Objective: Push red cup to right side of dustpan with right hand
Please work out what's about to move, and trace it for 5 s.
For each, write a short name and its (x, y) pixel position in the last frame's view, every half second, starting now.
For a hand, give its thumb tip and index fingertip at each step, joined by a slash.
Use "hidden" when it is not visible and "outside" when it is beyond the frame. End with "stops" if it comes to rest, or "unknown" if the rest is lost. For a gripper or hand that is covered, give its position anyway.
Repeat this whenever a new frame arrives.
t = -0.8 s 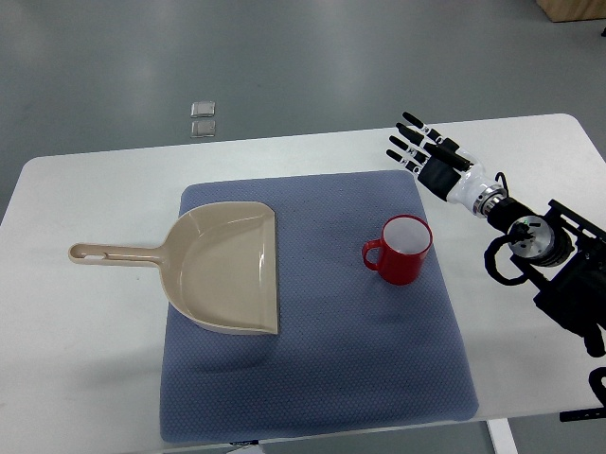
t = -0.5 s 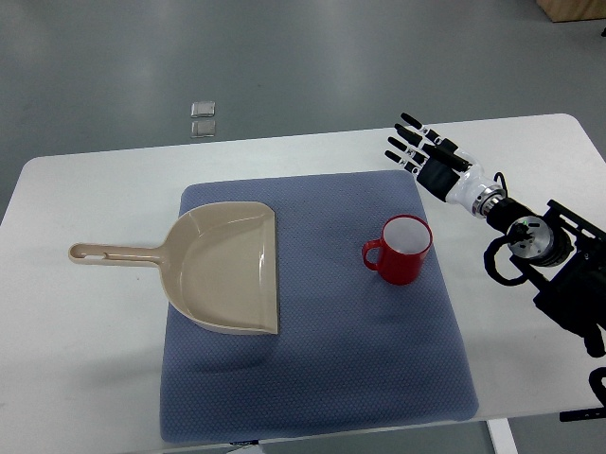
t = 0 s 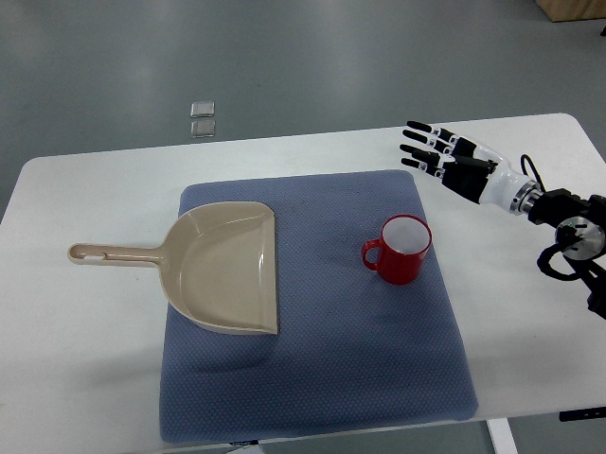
red cup: (402, 250) (402, 250) (402, 250) (402, 250) (402, 250) (402, 250) (402, 250) (395, 251) (374, 255) (355, 259) (360, 263)
right robot hand: (443, 166)/(407, 123) (458, 185)/(434, 136) (473, 205)/(461, 149) (453, 231)/(439, 176) (433, 257)/(417, 202) (416, 269)/(398, 214) (400, 270)/(382, 216) (381, 271)/(366, 217) (361, 273)/(346, 217) (343, 275)/(328, 218) (343, 285)/(331, 228)

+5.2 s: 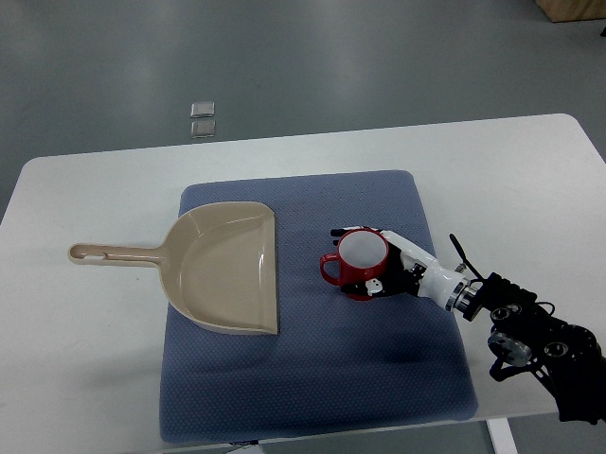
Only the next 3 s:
red cup: (360, 265) (330, 271) (313, 279) (303, 281) (308, 280) stops
right robot hand: (342, 288)/(330, 232) (312, 292)/(303, 235) (295, 299)/(284, 241) (286, 299)/(275, 240) (301, 280)/(290, 222) (333, 229)/(329, 179) (365, 170)/(371, 135)

